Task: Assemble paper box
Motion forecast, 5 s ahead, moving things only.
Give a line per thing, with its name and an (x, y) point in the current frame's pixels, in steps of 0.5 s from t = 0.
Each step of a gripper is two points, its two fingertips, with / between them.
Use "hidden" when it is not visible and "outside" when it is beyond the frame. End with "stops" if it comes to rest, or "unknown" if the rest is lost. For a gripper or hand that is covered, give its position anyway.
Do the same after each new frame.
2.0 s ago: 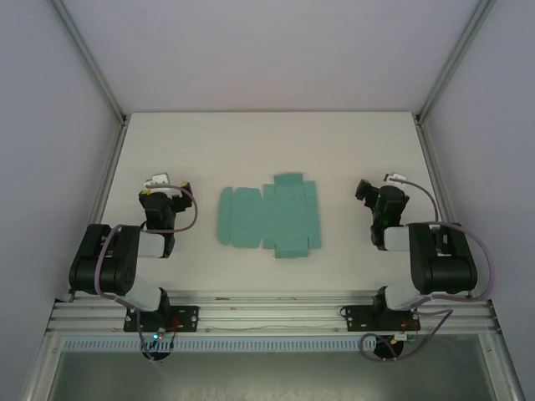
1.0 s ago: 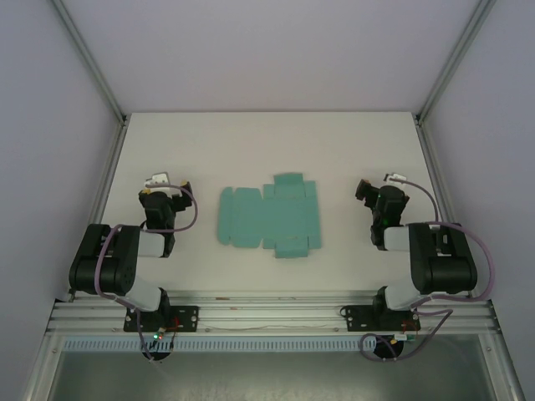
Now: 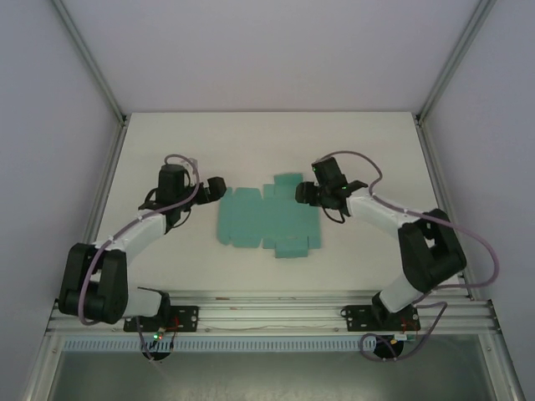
teal paper box: (270, 216) (269, 216) (270, 211) (268, 185) (266, 177) (268, 198) (273, 211) (280, 221) (278, 212) (276, 206) (275, 207)
robot's left gripper: (199, 187)/(223, 184) (221, 209)/(239, 205) (237, 202)/(238, 202) (231, 176)/(231, 176) (226, 172)/(227, 172) (205, 182)/(223, 177) (190, 196)/(214, 188) (194, 189)/(219, 181) (211, 173)/(236, 170) (229, 179)/(255, 182) (231, 179)/(258, 182)
robot's right gripper: (297, 195)/(311, 194) (299, 207)/(308, 207) (299, 203)/(310, 204) (314, 174)/(328, 175) (311, 185)/(315, 184) (312, 194)/(312, 194) (307, 199)/(307, 199) (294, 186)/(294, 186) (291, 177)/(291, 177) stops

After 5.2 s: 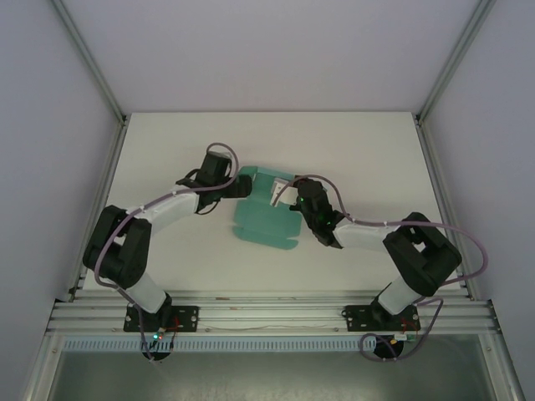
robot's left gripper: (220, 182)/(247, 183) (204, 187)/(232, 185) (228, 190)/(253, 193) (234, 192)/(258, 196) (207, 184)/(236, 184) (190, 176)/(217, 171) (226, 176)/(246, 182) (234, 182)/(250, 188) (241, 188)/(256, 196) (247, 183)/(256, 187) (252, 179)/(253, 179)
robot's right gripper: (292, 178)/(292, 177) (293, 179)/(293, 179) (291, 181)/(291, 181) (291, 182)/(291, 182) (286, 175)/(286, 175) (282, 173)/(282, 173) stops

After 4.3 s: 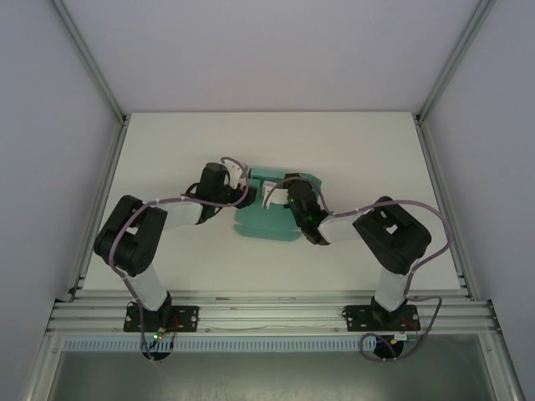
teal paper box: (275, 203) (272, 203) (270, 204) (268, 205) (269, 206) (268, 208) (267, 209) (266, 206) (259, 197) stops
robot's left gripper: (243, 183)/(256, 190) (251, 181)/(255, 182) (252, 178)/(253, 178) (253, 179)/(254, 179) (255, 180)/(256, 180) (256, 181)/(257, 181) (253, 185)/(256, 186) (246, 185)/(247, 186) (236, 180)/(237, 180) (238, 181)/(239, 181) (239, 178)/(240, 178)
robot's right gripper: (284, 174)/(284, 174) (282, 177)/(282, 177) (282, 183)/(283, 175) (279, 196)/(293, 170) (269, 159)/(286, 144) (267, 176)/(280, 161) (265, 177)/(279, 159) (272, 175)/(295, 159) (292, 172)/(320, 162) (277, 176)/(301, 166) (285, 174)/(312, 165)

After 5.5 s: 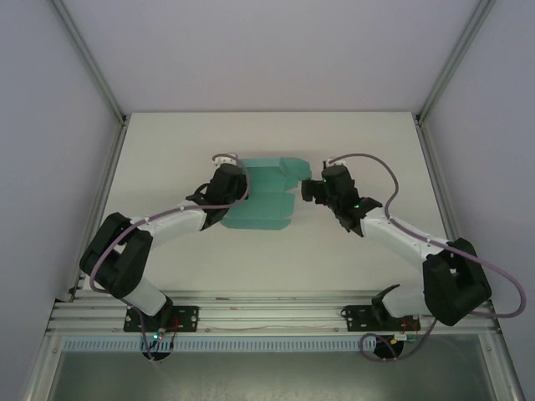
teal paper box: (262, 191) (262, 193) (261, 194) (256, 193) (258, 199) (257, 199) (259, 193) (268, 184) (276, 180) stops
robot's right gripper: (305, 186)/(333, 180) (290, 183)/(315, 176) (276, 183)/(299, 173) (305, 187)/(327, 175) (309, 184)/(314, 173) (293, 195)/(294, 184) (275, 184)/(282, 176) (284, 164)/(286, 163) (292, 154)/(293, 154) (287, 161)/(296, 157) (289, 163)/(298, 159)

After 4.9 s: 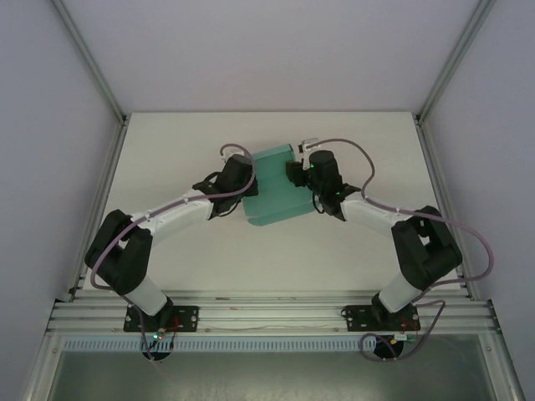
teal paper box: (277, 185) (276, 182) (273, 183) (261, 195) (260, 216) (268, 213) (269, 212) (268, 213) (267, 213) (266, 211) (257, 199)
robot's left gripper: (249, 178)/(250, 178) (249, 172)/(251, 172) (250, 175)/(251, 174) (250, 169)/(251, 170) (265, 197)/(265, 198) (265, 189)/(267, 203) (272, 171)/(278, 199) (249, 130)/(276, 149) (181, 196)/(211, 194) (185, 204)/(213, 199) (187, 205)/(215, 200)
robot's right gripper: (288, 163)/(298, 159) (295, 159)/(297, 158) (289, 163)/(299, 161) (293, 159)/(323, 150) (324, 186)/(355, 186) (334, 198)/(364, 199) (331, 201)/(361, 198) (301, 193)/(321, 178) (275, 193)/(279, 178) (267, 198)/(268, 191) (270, 195)/(270, 194)

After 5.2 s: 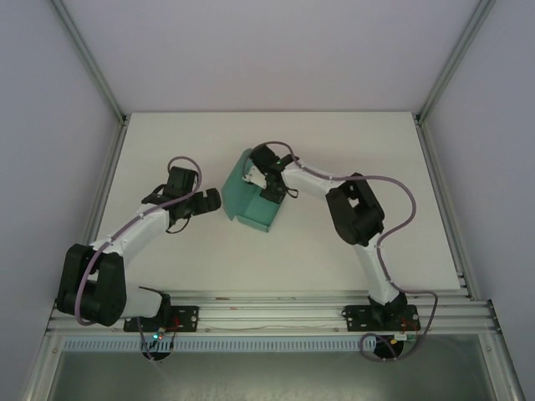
teal paper box: (252, 193) (259, 192) (267, 191) (273, 190) (273, 190) (271, 185) (270, 179) (272, 173) (273, 175) (272, 181) (270, 188)
robot's left gripper: (187, 204)/(215, 199) (183, 203)/(211, 197) (190, 198)/(218, 194) (217, 173)/(242, 179) (235, 160)/(251, 174) (245, 173)/(246, 174) (249, 160)/(249, 160) (256, 156)/(256, 156) (256, 167)/(257, 167) (250, 180)/(260, 180) (232, 176)/(260, 175)
robot's right gripper: (271, 193)/(271, 192) (280, 189)/(281, 188) (290, 208)/(298, 205) (279, 183)/(307, 173) (285, 165)/(299, 145) (292, 172)/(293, 170) (291, 164)/(291, 163) (291, 156)/(292, 156) (291, 167)/(291, 167) (290, 172)/(290, 172) (289, 178)/(290, 178)

